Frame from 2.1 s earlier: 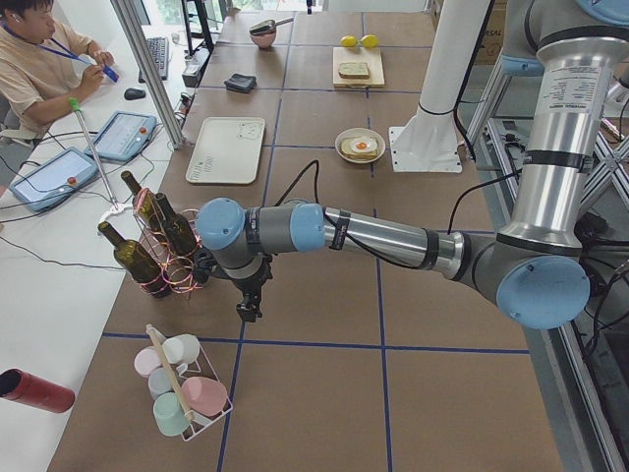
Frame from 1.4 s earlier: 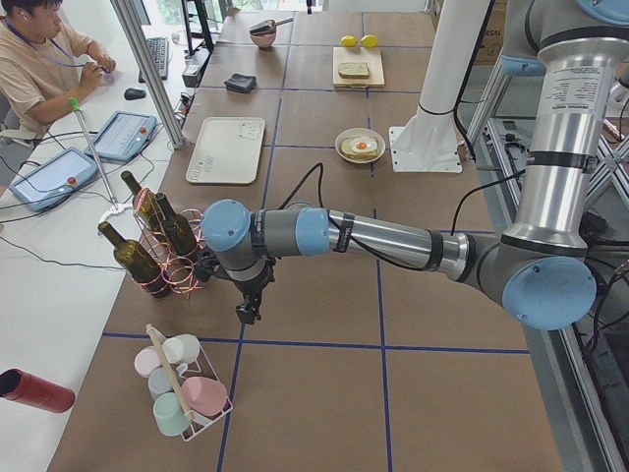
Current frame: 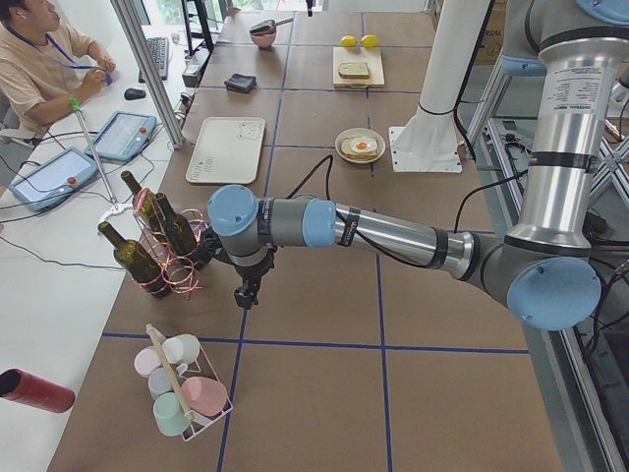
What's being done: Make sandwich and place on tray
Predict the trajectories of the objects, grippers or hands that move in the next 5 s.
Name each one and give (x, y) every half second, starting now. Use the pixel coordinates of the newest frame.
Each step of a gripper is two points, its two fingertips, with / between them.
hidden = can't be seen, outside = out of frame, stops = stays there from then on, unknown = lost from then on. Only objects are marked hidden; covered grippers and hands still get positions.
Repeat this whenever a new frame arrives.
robot's left gripper: (254, 302)/(270, 269) (254, 299)/(270, 266) (254, 298)/(270, 265) (256, 291)/(272, 258) (261, 283)/(276, 250) stops
robot's right gripper: (312, 20)/(312, 14) (313, 21)/(312, 15) (313, 23)/(312, 17) (317, 24)/(315, 18) (330, 34)/(329, 28) (341, 52)/(341, 46) (347, 61)/(347, 57) (353, 67)/(353, 63) stops

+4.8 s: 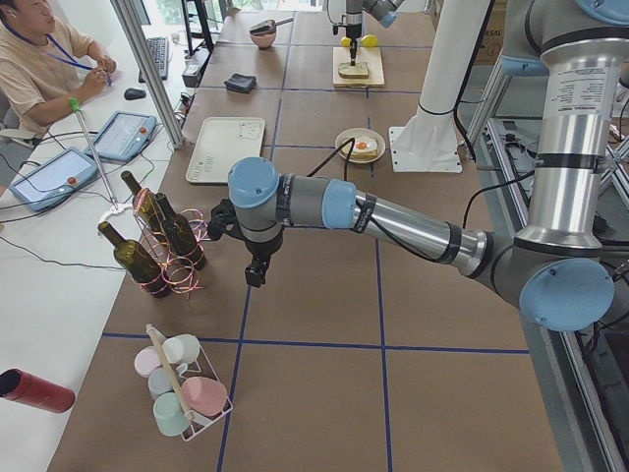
plain bread slice: (354, 70) (354, 69) (355, 69) (352, 83) (350, 97) (353, 113) (359, 130) (362, 139) stops
robot's right gripper: (354, 68)/(354, 68) (355, 67)/(355, 67) (356, 65)/(356, 65) (350, 74)/(350, 74) (351, 96)/(351, 96) (359, 121)/(359, 121) (365, 132)/(365, 132) (364, 134)/(365, 134) (364, 135)/(364, 135) (362, 136)/(363, 135) (357, 126)/(360, 123)

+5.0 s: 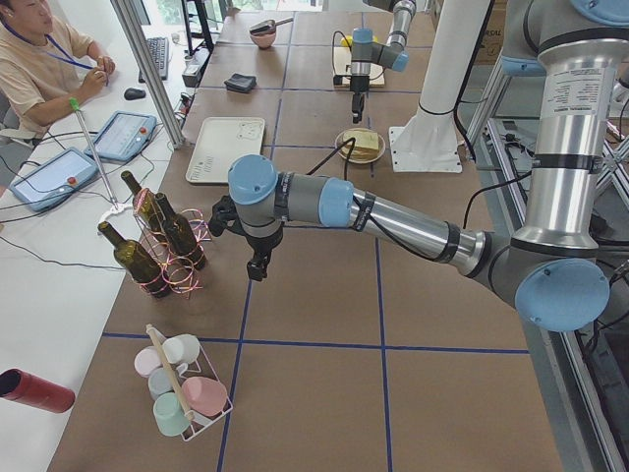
robot's left gripper: (263, 275)/(277, 243) (276, 248)/(288, 218) (309, 209)/(314, 184) (343, 185)/(343, 162) (353, 173)/(352, 154) (357, 168)/(355, 153) (361, 168)/(360, 157) (365, 168)/(363, 158) (365, 167)/(364, 159) (366, 165)/(366, 161) (366, 160)/(366, 159)
robot's right gripper: (357, 127)/(360, 124) (341, 97)/(346, 95) (331, 81)/(339, 79) stops

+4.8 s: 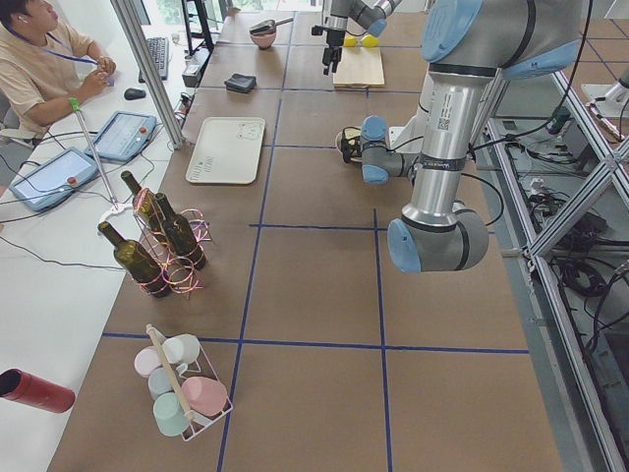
plain bread slice: (361, 138) (356, 132) (344, 126) (312, 125) (278, 127) (249, 130) (236, 134) stops
round cream plate: (360, 144) (355, 137) (344, 131) (312, 130) (279, 132) (250, 135) (237, 139) (233, 141) stops
bread slice with fried egg: hidden hidden (336, 130) (312, 131) (278, 133) (249, 136) (236, 140) (233, 142) stops
robot's left gripper: (366, 163)/(366, 162) (365, 155)/(365, 154) (353, 151)/(353, 150) (328, 144)/(327, 143) (292, 143)/(291, 142) (266, 144)/(265, 143) (255, 148)/(255, 147) (253, 151)/(252, 150) (251, 151)/(249, 149) (250, 151)/(247, 147) (262, 169)/(256, 155)
robot's right gripper: (328, 78)/(335, 76) (328, 78)/(335, 76) (328, 78)/(335, 75) (328, 77)/(335, 75) (328, 76)/(335, 74) (328, 76)/(335, 74) (328, 76)/(335, 74) (328, 76)/(335, 74) (328, 76)/(335, 74) (328, 76)/(336, 74) (322, 63)/(329, 61)

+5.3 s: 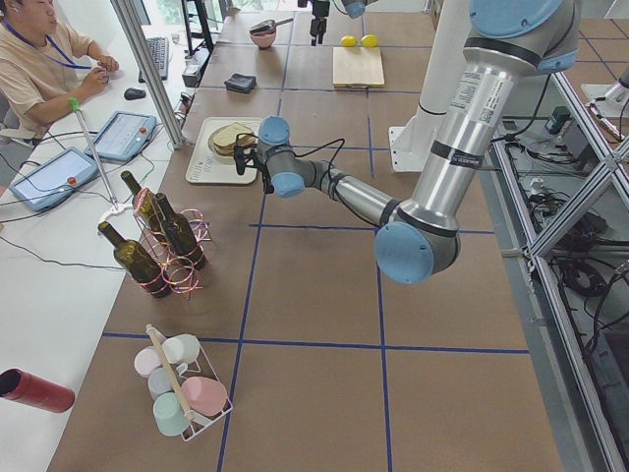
robot's left gripper: (266, 187)/(262, 164) (253, 248)/(260, 221) (239, 318)/(255, 287) (271, 328)/(281, 293) (282, 329)/(293, 294) (277, 334)/(290, 299) (274, 341)/(289, 306) (262, 340)/(279, 307) (264, 344)/(280, 310) (263, 343)/(277, 308) (266, 339)/(280, 304)
robot's right gripper: (316, 51)/(322, 49) (313, 34)/(316, 30) (314, 12)/(314, 5) (318, 8)/outside (321, 10)/(320, 3) stops

